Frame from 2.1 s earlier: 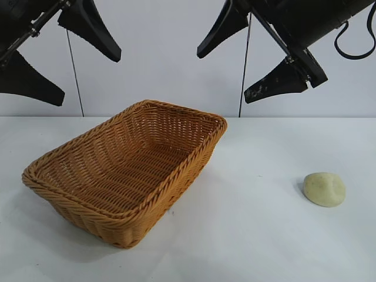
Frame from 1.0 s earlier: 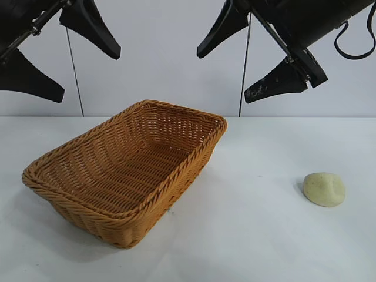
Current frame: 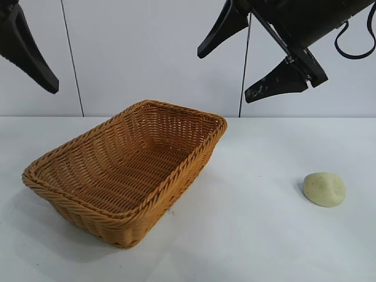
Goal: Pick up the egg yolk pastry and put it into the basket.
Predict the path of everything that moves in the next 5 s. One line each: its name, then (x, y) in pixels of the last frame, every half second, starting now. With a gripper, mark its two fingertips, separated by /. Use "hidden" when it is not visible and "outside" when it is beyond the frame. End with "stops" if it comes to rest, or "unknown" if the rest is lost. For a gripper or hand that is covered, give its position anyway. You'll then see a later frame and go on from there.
brown wicker basket: (126, 170) (126, 170) (126, 170) (126, 170) (127, 170) (140, 168) (159, 160) (171, 160) (169, 173) stops
left gripper: (55, 93)/(0, 134) (54, 113)/(0, 163) (79, 159)/(12, 221) (90, 189)/(34, 246) (84, 203)/(51, 240) (77, 192)/(71, 210) (86, 169)/(73, 174) (92, 157)/(75, 154) (94, 167)/(77, 161) (103, 164)/(77, 164) (118, 141)/(62, 155)

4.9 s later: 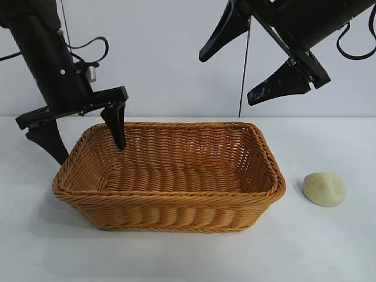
left gripper: (122, 149)/(66, 165) (93, 99)/(34, 106) outside outside outside outside outside outside outside outside outside
right gripper: (201, 60)/(249, 103) (201, 61)/(250, 103) (201, 61)/(250, 104) (201, 61)/(250, 104) (201, 62)/(250, 105) (208, 70)/(257, 108) (219, 85)/(271, 115) (270, 101)/(327, 123) (324, 120)/(375, 131) (319, 133)/(375, 143) (312, 156)/(361, 163)

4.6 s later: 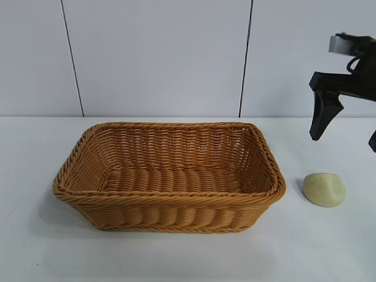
pale yellow egg yolk pastry: (324, 189) (324, 189) (325, 187) (329, 154) (326, 95) (244, 96) (169, 144) (169, 183) stops
right gripper: (314, 140)/(374, 150) (311, 163)/(356, 168) (308, 182)/(340, 181) (315, 152)/(345, 143) (310, 94)/(344, 83) (229, 95)/(261, 82) (155, 139)/(182, 130) (160, 158)/(193, 158) (218, 127)/(262, 127) (275, 95)/(331, 97) (325, 88)/(375, 91)

